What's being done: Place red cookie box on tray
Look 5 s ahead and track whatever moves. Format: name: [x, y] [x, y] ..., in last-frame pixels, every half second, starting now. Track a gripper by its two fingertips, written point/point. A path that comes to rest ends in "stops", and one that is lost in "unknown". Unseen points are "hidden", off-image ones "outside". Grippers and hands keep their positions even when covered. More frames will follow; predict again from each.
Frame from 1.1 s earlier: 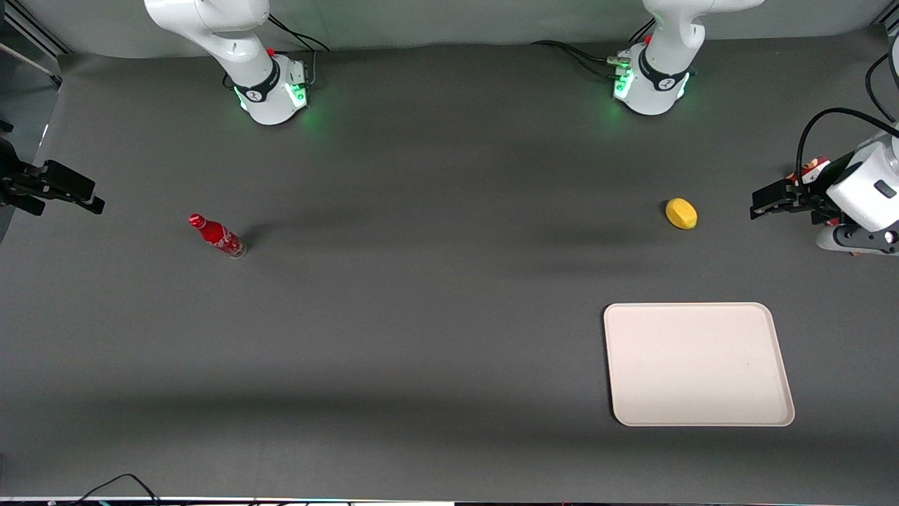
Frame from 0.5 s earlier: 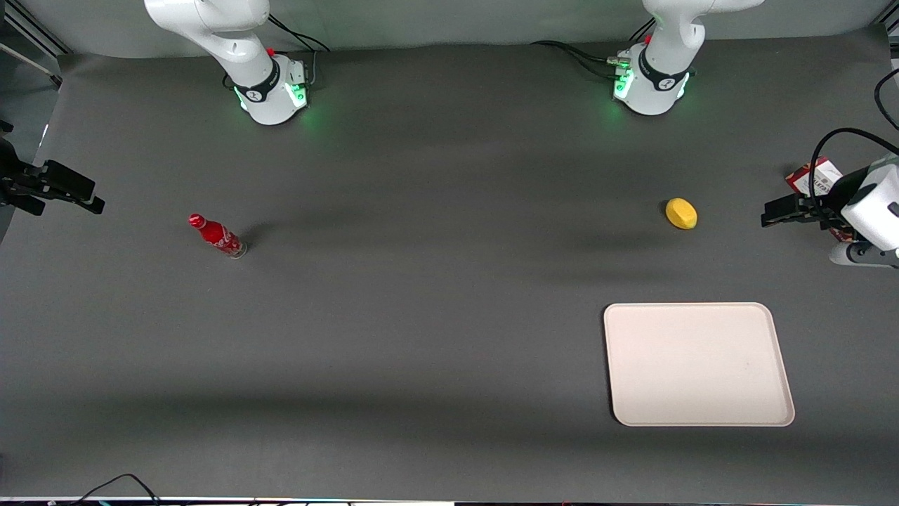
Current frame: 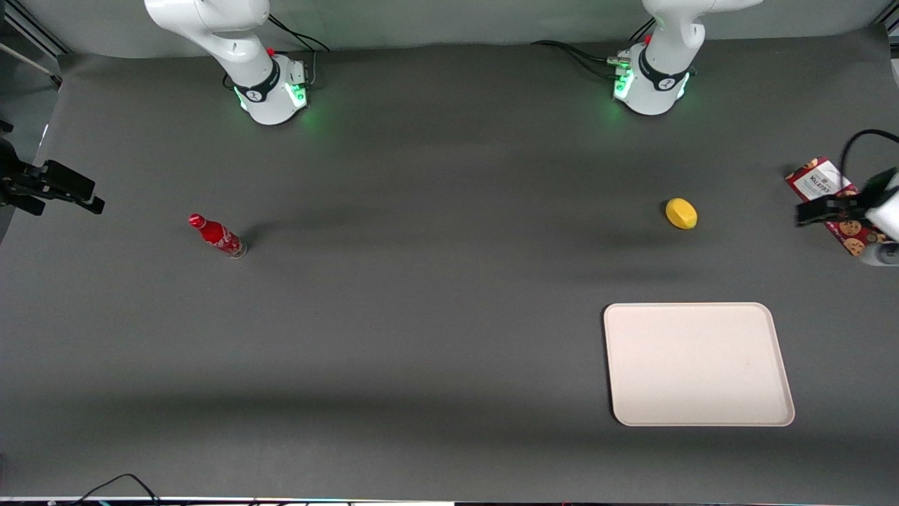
red cookie box: [840, 207] [840, 207] [840, 207] [840, 207] [840, 207] [840, 207] [840, 207] [841, 208] [862, 205] [898, 197] [891, 209]
gripper: [800, 222]/[860, 221] outside outside [881, 185]/outside [841, 201]/[870, 186] [831, 207]/[858, 192] [822, 212]/[845, 199] [827, 212]/[832, 210] [849, 219]/[854, 218] outside outside

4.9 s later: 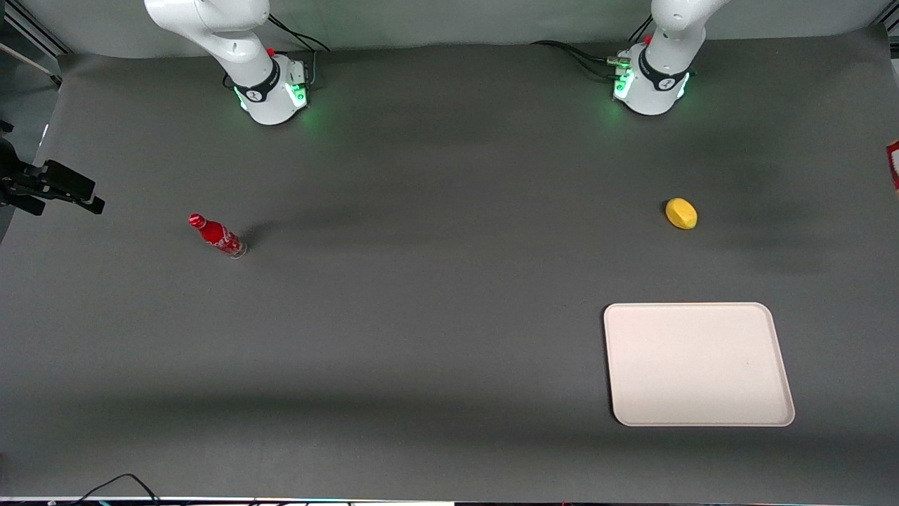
red cookie box: [898, 200] [859, 248] [799, 300] [766, 338] [763, 346] stops
gripper: outside [842, 253]/[849, 255] [786, 300]/[792, 300] [754, 342]/[760, 342] [754, 346]/[760, 346] [758, 344]/[763, 345] [750, 345]/[779, 346] [775, 323]/[822, 326] [782, 249]/[839, 253] [721, 186]/[779, 183] [730, 180]/[785, 175]

